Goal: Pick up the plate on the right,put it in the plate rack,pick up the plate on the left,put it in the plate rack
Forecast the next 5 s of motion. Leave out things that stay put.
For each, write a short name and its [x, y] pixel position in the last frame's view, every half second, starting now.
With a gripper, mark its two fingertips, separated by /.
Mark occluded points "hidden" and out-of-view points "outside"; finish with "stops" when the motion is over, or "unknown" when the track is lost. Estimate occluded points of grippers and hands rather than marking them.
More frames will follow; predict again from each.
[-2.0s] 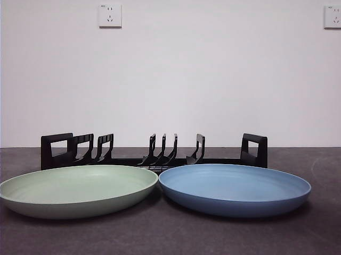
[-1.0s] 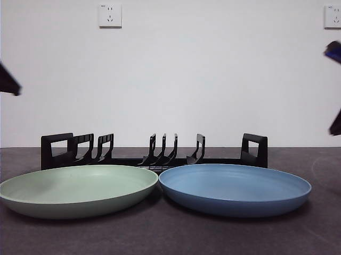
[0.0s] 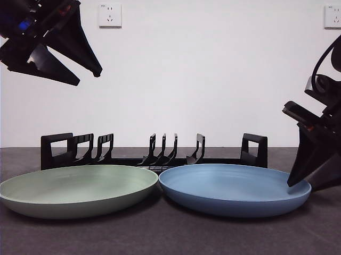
blue plate: [235, 190] [236, 146] [223, 122] [215, 131] [166, 100] [141, 62] [101, 78] [96, 117] [94, 115] [97, 120] [97, 120]
left gripper: [99, 74]/[78, 82] [123, 74]/[106, 81] [172, 75]/[168, 101] [175, 137]/[172, 149] [168, 101]/[166, 110] [157, 33]/[154, 39] [108, 42]/[107, 46] [108, 70]/[103, 77] [108, 20]/[93, 39] outside outside
right gripper: [289, 185]/[310, 191] [291, 153]/[296, 156] [284, 125]/[290, 129] [278, 115]/[284, 119] [279, 73]/[298, 85] [289, 33]/[314, 46] [290, 33]/[315, 46] [277, 39]/[301, 54] [220, 76]/[241, 98] [164, 159]/[186, 174] [144, 179]/[160, 188]

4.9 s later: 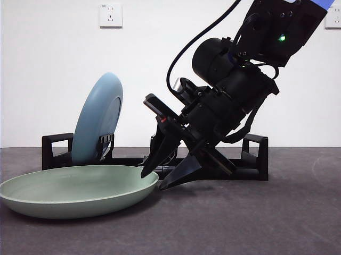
pale green plate: [79, 191] [75, 188] [129, 141] [168, 97] [176, 95] [195, 79] [195, 71] [189, 96] [190, 121] [197, 123] [197, 123]
left gripper: outside outside outside [157, 91]/[148, 134] [176, 90]/[172, 107] [207, 53]/[204, 63] [205, 36]/[203, 41] [197, 60]/[196, 65] [200, 76]/[195, 82] [196, 20]/[175, 34] outside
right gripper: [142, 176]/[160, 189] [152, 186]/[158, 187] [200, 137]/[205, 139] [232, 93]/[237, 95] [245, 83]/[250, 88] [291, 26]/[314, 33] [309, 6]/[338, 14] [306, 11]/[335, 18] [304, 15]/[332, 21] [305, 17]/[327, 23] [314, 14]/[340, 16]

